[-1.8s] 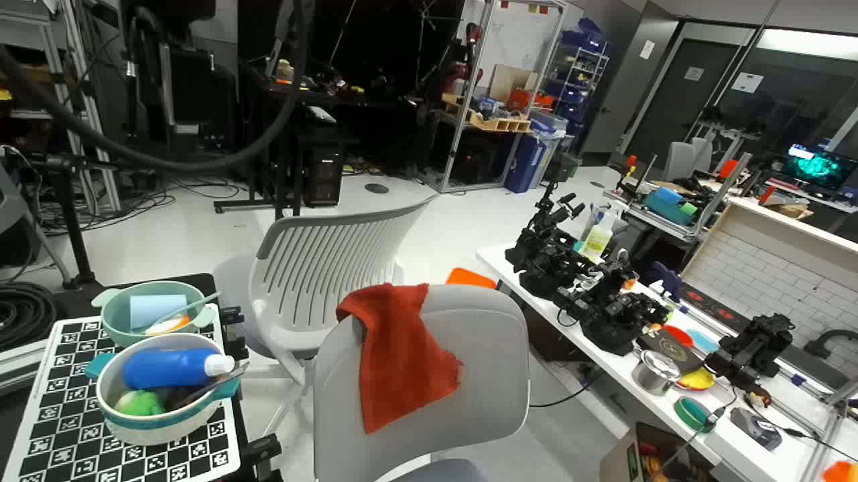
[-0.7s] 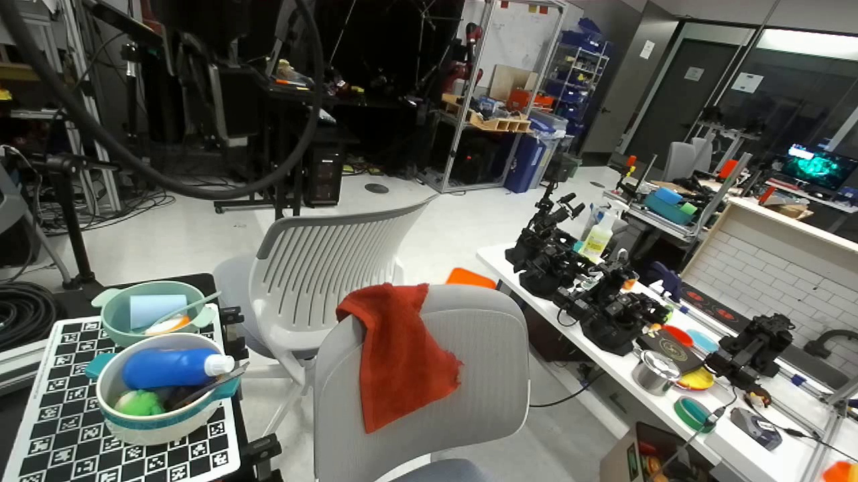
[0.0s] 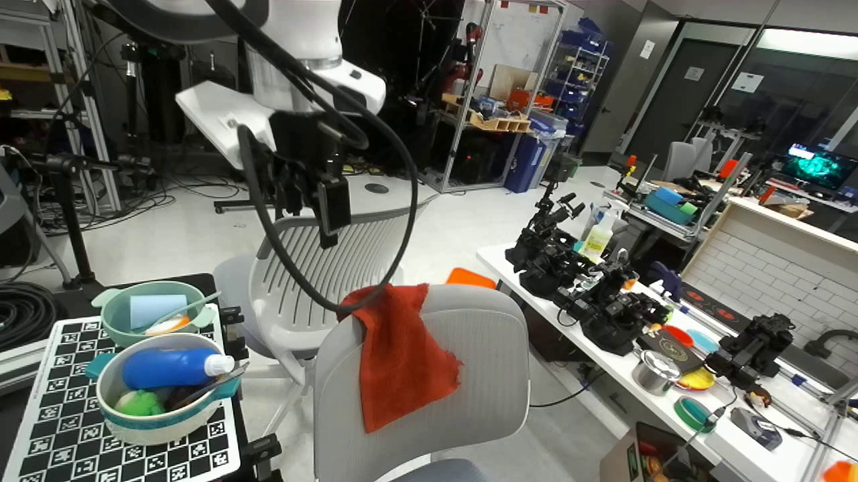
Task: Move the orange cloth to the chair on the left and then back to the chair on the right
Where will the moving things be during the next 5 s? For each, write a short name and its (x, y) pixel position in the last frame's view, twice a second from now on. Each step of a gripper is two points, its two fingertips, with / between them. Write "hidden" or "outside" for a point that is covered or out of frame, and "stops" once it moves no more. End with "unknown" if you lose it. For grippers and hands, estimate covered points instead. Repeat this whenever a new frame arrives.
orange cloth: (399, 353) (399, 353) (399, 353) (399, 353) (400, 354) (404, 344) (415, 282) (426, 221) (428, 161) (409, 119) (409, 121)
gripper: (328, 244)/(295, 212) (381, 282)/(348, 253) (404, 310)/(371, 280) (418, 303)/(383, 275) (400, 311)/(381, 295) (398, 296)/(394, 293) (434, 243)/(430, 240) (457, 153)/(453, 151) (436, 121)/(432, 120) (414, 71)/(409, 70) (418, 75)/(414, 74)

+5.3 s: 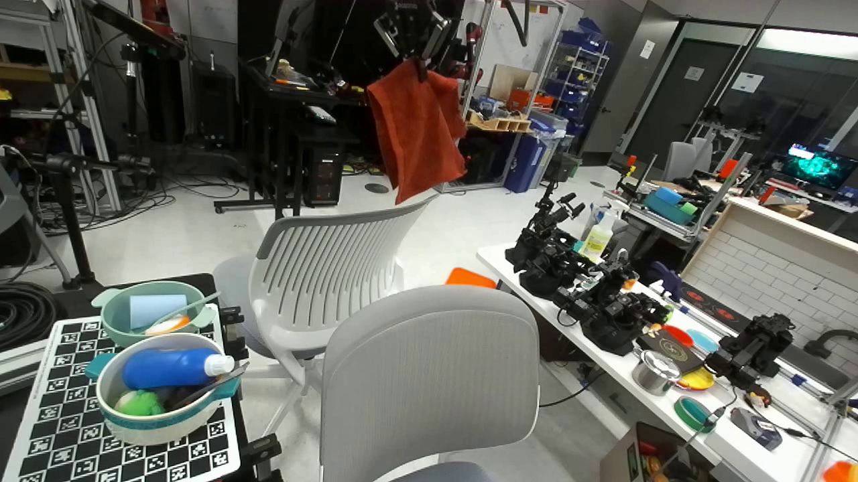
orange cloth: (417, 129) (404, 153) (395, 158) (381, 173) (371, 197) (362, 225) (357, 242) stops
gripper: (423, 81)/(419, 80) (412, 108)/(407, 107) (403, 112)/(398, 111) (387, 127)/(383, 126) (388, 139)/(371, 134) (397, 142)/(359, 131) (382, 169)/(345, 155) (369, 195)/(336, 178) (372, 213)/(341, 196) (362, 211)/(348, 203) (364, 198)/(362, 198)

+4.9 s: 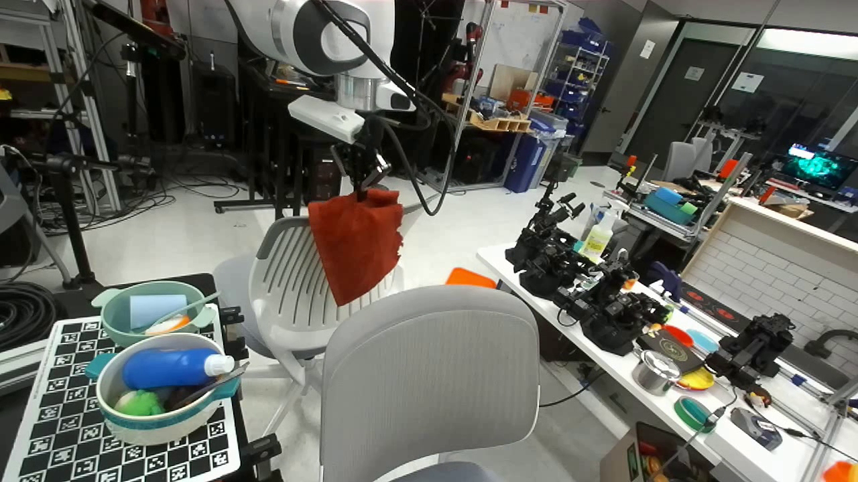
orange cloth: (357, 242) (377, 230) (428, 212) (458, 213) (427, 232) (402, 244) (398, 252) (405, 299) (410, 313) (411, 325) (410, 339)
gripper: (362, 200)/(360, 199) (391, 186)/(390, 186) (456, 155)/(454, 154) (496, 148)/(494, 147) (466, 174)/(464, 173) (423, 184)/(421, 183) (416, 190)/(414, 189) (431, 237)/(429, 236) (439, 257)/(438, 257) (437, 252)/(435, 251) (442, 250)/(421, 239)

